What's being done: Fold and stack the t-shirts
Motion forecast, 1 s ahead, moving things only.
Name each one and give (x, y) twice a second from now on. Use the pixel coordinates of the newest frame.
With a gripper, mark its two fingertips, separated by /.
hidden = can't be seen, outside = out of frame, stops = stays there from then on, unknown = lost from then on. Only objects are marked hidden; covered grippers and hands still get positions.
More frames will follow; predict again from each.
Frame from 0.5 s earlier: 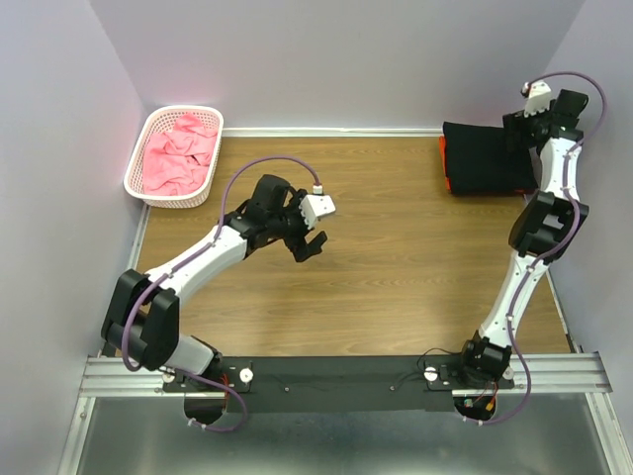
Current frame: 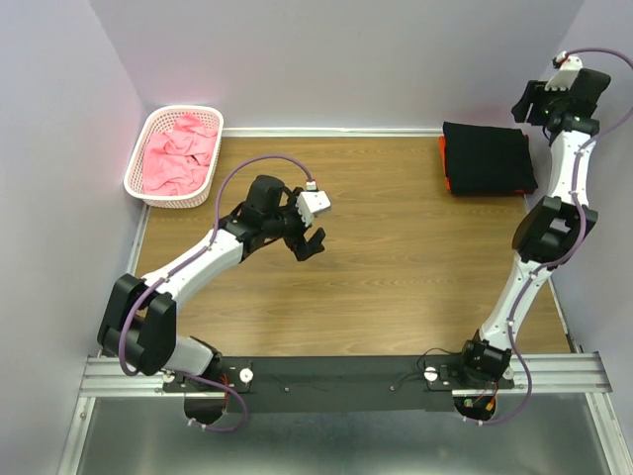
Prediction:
robot's left gripper: (310, 220)/(324, 247) (306, 218)/(321, 244) (287, 195)/(305, 216)
robot's right gripper: (512, 110)/(530, 111) (503, 145)/(506, 146) (507, 133)/(533, 137)

